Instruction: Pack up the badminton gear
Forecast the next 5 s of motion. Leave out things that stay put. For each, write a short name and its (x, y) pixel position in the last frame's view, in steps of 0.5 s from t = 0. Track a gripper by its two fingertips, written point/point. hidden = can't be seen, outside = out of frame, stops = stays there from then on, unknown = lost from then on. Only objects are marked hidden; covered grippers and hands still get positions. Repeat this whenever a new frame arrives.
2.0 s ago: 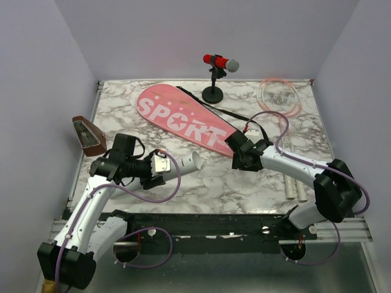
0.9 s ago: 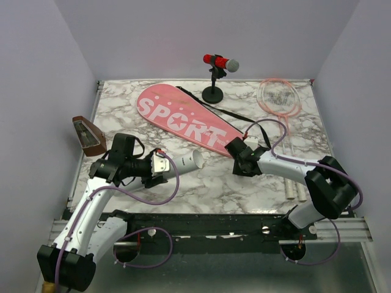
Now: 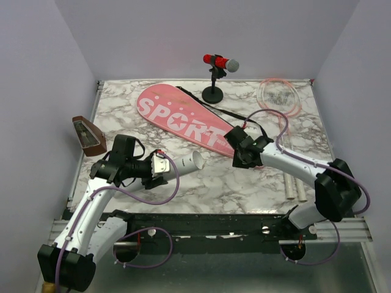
clear plastic tube lid: hidden (226, 154) (211, 145) (209, 147) (206, 149) (205, 150) (203, 151) (201, 153) stops
robot's right gripper: (239, 165)/(239, 165) (222, 150)/(222, 150) (209, 147)/(209, 147) (208, 147)/(208, 147) (206, 149)/(206, 149) (204, 149)/(204, 149) (203, 150)/(203, 150) (201, 153)/(201, 153) (198, 156)/(198, 156) (197, 156)/(197, 156) (197, 153)/(197, 153)

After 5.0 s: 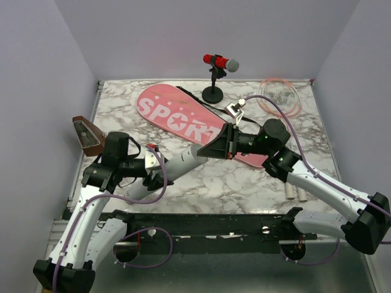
white shuttlecock tube: (164, 175) (165, 175) (165, 174) (166, 172) (166, 172) (159, 157) (143, 148) (132, 146) (128, 148) (130, 150) (129, 151)
clear plastic tube lid: (199, 153) (197, 149) (195, 147) (197, 148) (196, 149) (191, 125) (165, 108) (142, 103) (130, 105) (131, 109) (131, 110)
robot's left gripper: (174, 165)/(175, 183) (175, 166)/(176, 183) (175, 164)/(176, 181) (175, 161)/(176, 179) (174, 162)/(175, 180) (166, 145)/(173, 159) (146, 134)/(156, 143) (130, 131)/(142, 133) (125, 138)/(137, 136) (122, 140)/(139, 136) (121, 127)/(139, 125)
robot's right gripper: (197, 153)/(197, 153) (191, 152)/(191, 152) (191, 150)/(191, 150) (194, 144)/(194, 143) (191, 141)/(191, 140) (207, 118)/(212, 118) (227, 123)/(235, 125) (225, 131)/(236, 135) (223, 130)/(238, 134) (225, 131)/(240, 133) (228, 126)/(241, 127)

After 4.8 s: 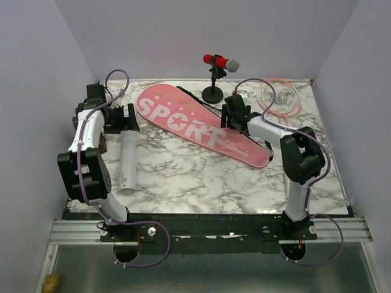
pink racket bag: (195, 125) (193, 136) (191, 147) (189, 153) (186, 155) (182, 157) (177, 159) (175, 159) (180, 159) (183, 156) (185, 155)
robot's left gripper: (122, 132)/(139, 129) (127, 125)/(145, 125) (133, 127)/(151, 127) (150, 129)/(167, 133) (156, 133)/(173, 137) (168, 140)/(185, 147) (176, 133)/(192, 139) (177, 129)/(192, 137) (178, 136)/(182, 139) (180, 134)/(180, 134) (179, 134)/(179, 134)
robot's right gripper: (226, 123)/(241, 124) (231, 130)/(237, 130) (234, 154)/(234, 154) (216, 158)/(221, 159) (204, 154)/(208, 155) (200, 156)/(200, 156) (186, 149)/(186, 149) (179, 152)/(179, 152) (178, 152)/(178, 152) (187, 141)/(193, 142) (198, 144)/(208, 144)

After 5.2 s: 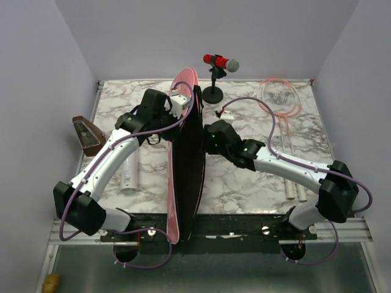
pink racket bag: (186, 155) (188, 156) (187, 157) (184, 159) (184, 159) (185, 159) (185, 159) (185, 159) (185, 159) (183, 151) (178, 144)
pink badminton racket: (290, 139) (290, 139) (290, 139) (290, 139) (290, 139) (290, 139) (288, 136) (285, 133) (268, 152) (254, 174) (247, 173)
pink badminton racket: (282, 138) (282, 138) (282, 138) (282, 138) (282, 138) (282, 138) (270, 135) (251, 129) stops
robot's left gripper: (180, 135)/(180, 135) (174, 133)/(174, 133) (172, 133)/(172, 133) (171, 135)/(171, 135) (173, 136)/(173, 136) (174, 136)/(174, 136) (174, 136)/(174, 136) (174, 137)/(174, 137) (174, 138)/(174, 138) (175, 128)/(175, 128) (172, 120)/(172, 120)
robot's right gripper: (198, 143)/(208, 144) (203, 142)/(203, 142) (202, 145)/(207, 146) (252, 113)/(261, 118) (280, 122)/(289, 127) (287, 126)/(294, 129) (290, 130)/(290, 130) (294, 120)/(294, 120) (268, 143)/(268, 143) (251, 163)/(251, 163) (241, 161)/(241, 161)

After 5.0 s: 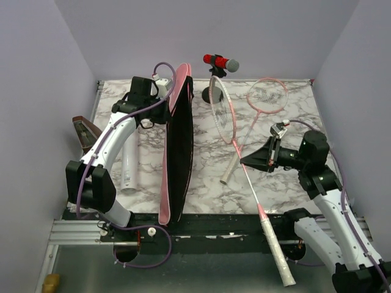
pink racket bag: (178, 144) (179, 143) (180, 143) (180, 144) (180, 146) (181, 149) (184, 150) (186, 151) (188, 154) (189, 160) (187, 162)
pink badminton racket: (247, 173) (215, 186) (208, 185) (195, 176) (182, 161) (179, 156) (180, 151) (184, 151) (187, 154) (186, 160) (185, 163)
robot's left gripper: (172, 120)/(172, 120) (171, 117)/(171, 117) (172, 117)/(172, 117) (175, 119)/(175, 119) (175, 122)/(175, 122) (175, 125)/(175, 125) (179, 128)/(179, 128) (180, 131)/(180, 131) (181, 133)/(181, 133) stops
robot's right gripper: (240, 161)/(240, 161) (208, 170)/(208, 170) (199, 172)/(199, 172) (190, 162)/(190, 162) (179, 146)/(179, 146) (178, 139)/(178, 139) (178, 134)/(178, 134) (185, 133)/(185, 133) (183, 138)/(184, 139) (187, 134)/(192, 137) (230, 121)/(237, 127)

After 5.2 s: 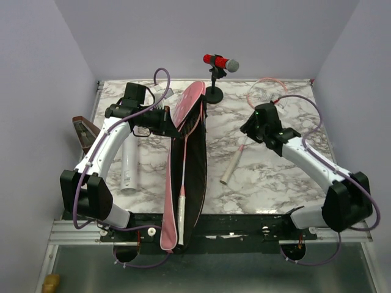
pink racket bag: (186, 164) (187, 164) (187, 164) (187, 163) (186, 161) (185, 153) stops
pink badminton racket: (185, 164) (185, 164) (185, 164) (185, 163) (185, 160) (182, 152) stops
pink badminton racket: (251, 129) (251, 129) (252, 130) (250, 142) (243, 167) (235, 185) (225, 190) (215, 187) (204, 183) (195, 168) (190, 159)
robot's left gripper: (180, 135)/(180, 135) (180, 135)/(180, 135) (180, 135)/(180, 135) (180, 134)/(180, 134) (180, 132)/(180, 132) (179, 126)/(179, 126) (180, 124)/(180, 124) (180, 124)/(180, 124) (181, 124)/(181, 124) stops
robot's right gripper: (242, 128)/(250, 133) (244, 130)/(250, 133) (250, 131)/(254, 133) (257, 143)/(257, 143) (244, 167)/(244, 167) (240, 184)/(240, 184) (226, 189)/(226, 189) (218, 188)/(218, 188) (204, 183)/(204, 183) (194, 164)/(194, 164) (189, 152)/(189, 152)

